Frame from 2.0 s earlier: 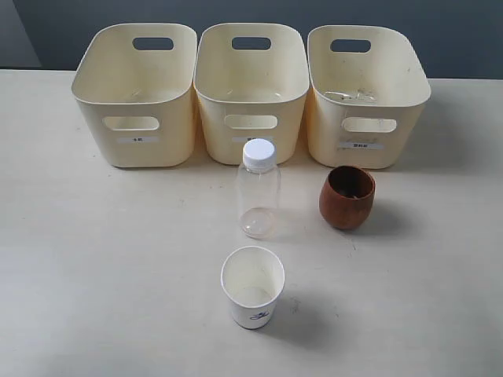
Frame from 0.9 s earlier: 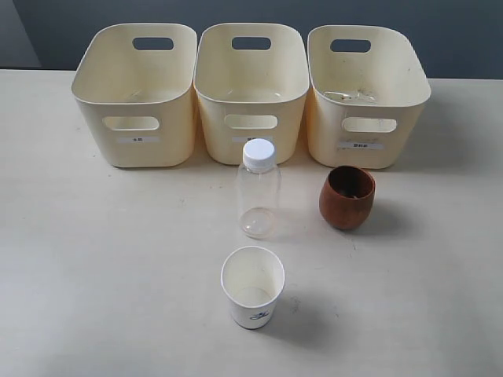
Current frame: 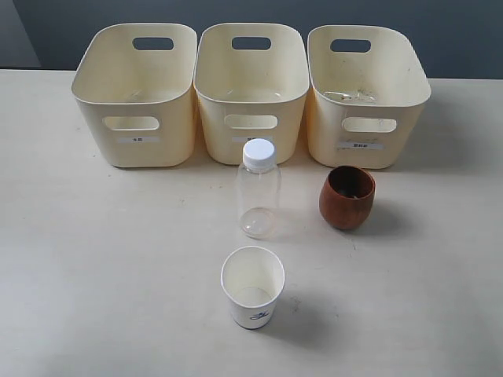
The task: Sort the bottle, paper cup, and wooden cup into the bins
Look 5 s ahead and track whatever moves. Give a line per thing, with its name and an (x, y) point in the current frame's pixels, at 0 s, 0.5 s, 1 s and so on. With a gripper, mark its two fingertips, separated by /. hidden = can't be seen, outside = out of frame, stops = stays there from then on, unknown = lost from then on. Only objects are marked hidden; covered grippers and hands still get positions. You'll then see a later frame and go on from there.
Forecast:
robot's right gripper: outside outside outside outside (485, 124)/(485, 124) (407, 103)/(407, 103) (403, 107)/(403, 107) (402, 107)/(402, 107) (381, 109)/(420, 108) (365, 148)/(414, 145) (357, 162)/(405, 163)

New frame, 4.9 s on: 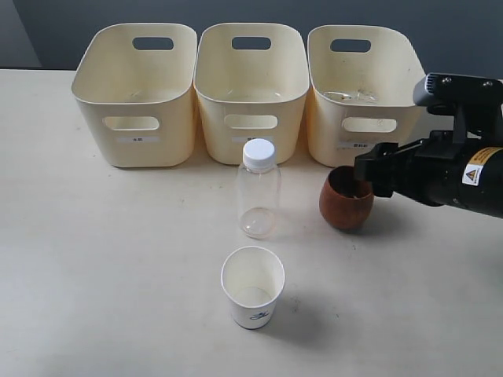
brown wooden cup: (347, 198) (347, 198) (347, 198) (347, 198) (347, 198) (351, 196) (328, 162) (261, 81) (189, 36) (149, 55) (147, 94)
robot's right gripper: (357, 164)/(405, 164) (355, 165)/(402, 166) (342, 167)/(386, 170) (368, 173)/(413, 179) (363, 180)/(406, 187) (367, 183)/(392, 187) (377, 181)/(383, 182) (312, 97)/(318, 98) (207, 31)/(213, 32) (164, 38)/(170, 38) (148, 36)/(183, 37)

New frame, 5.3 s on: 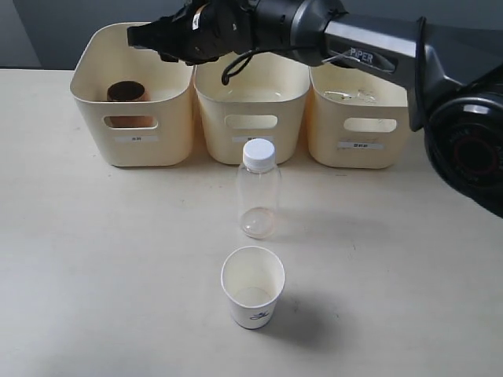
robot's right gripper: (161, 46)/(187, 45) (192, 14)/(222, 11) (252, 56)/(281, 45) (260, 80)/(288, 69) (257, 77)/(285, 66) (256, 95)/(284, 83) (239, 110)/(267, 97) (232, 119)/(261, 106) (233, 123)/(261, 110) (249, 125)/(252, 124) (216, 149)/(283, 123)

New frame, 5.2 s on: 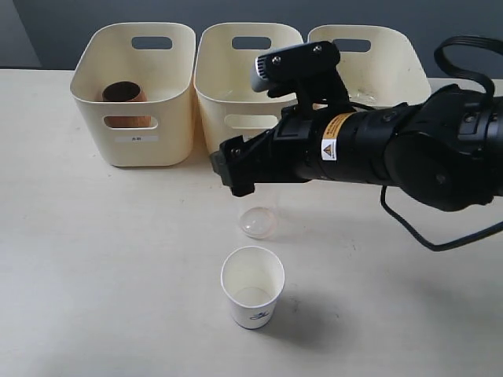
clear plastic bottle: (259, 189) (259, 189) (259, 189) (259, 189) (259, 189) (259, 189) (253, 189) (255, 171) (292, 124) (368, 53) (394, 43)
robot's right gripper: (215, 161)/(280, 136) (212, 158)/(276, 133) (221, 152)/(284, 130) (215, 158)/(276, 138) (226, 154)/(266, 140) (228, 157)/(268, 143) (227, 166)/(266, 155) (229, 158)/(260, 150) (280, 70)/(314, 65) outside outside

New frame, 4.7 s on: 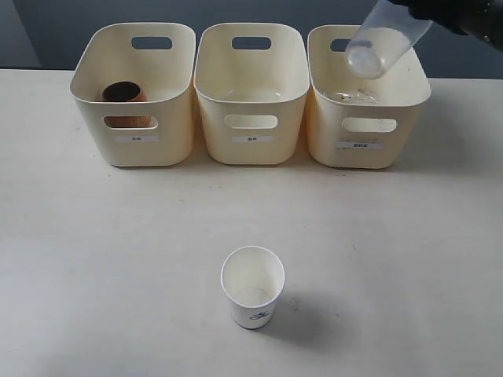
clear plastic bottle: (395, 29) (394, 52) (349, 79) (350, 104) stops
white paper cup: (252, 287) (252, 287) (252, 287) (252, 287) (252, 287) (252, 287) (251, 287) (245, 289) (224, 299) stops
robot's right gripper: outside (389, 7)/(423, 7) (372, 24)/(421, 20) outside (325, 133)/(326, 133) (312, 203)/(354, 201) (272, 235)/(313, 227) (271, 248)/(312, 241) (267, 253)/(308, 249) (228, 261)/(272, 250) (218, 281)/(262, 268)

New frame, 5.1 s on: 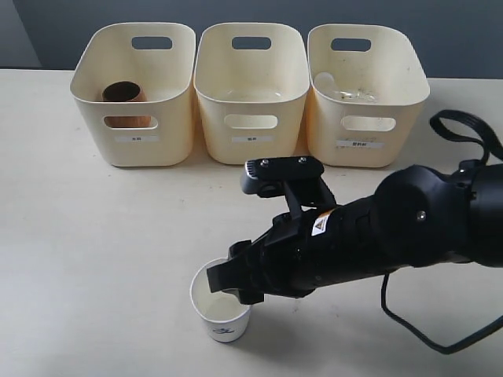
white paper cup: (224, 299) (224, 299) (220, 278) (217, 258) (235, 82) (239, 6) (257, 19) (253, 82) (252, 119) (254, 119) (251, 122)
robot's right gripper: (219, 282)/(263, 269) (222, 290)/(265, 278) (240, 284)/(253, 280) (233, 245)/(234, 245) (255, 79)/(256, 79) outside (273, 14)/(274, 14) (243, 31)/(287, 26) (239, 17)/(287, 13) outside (488, 14)/outside

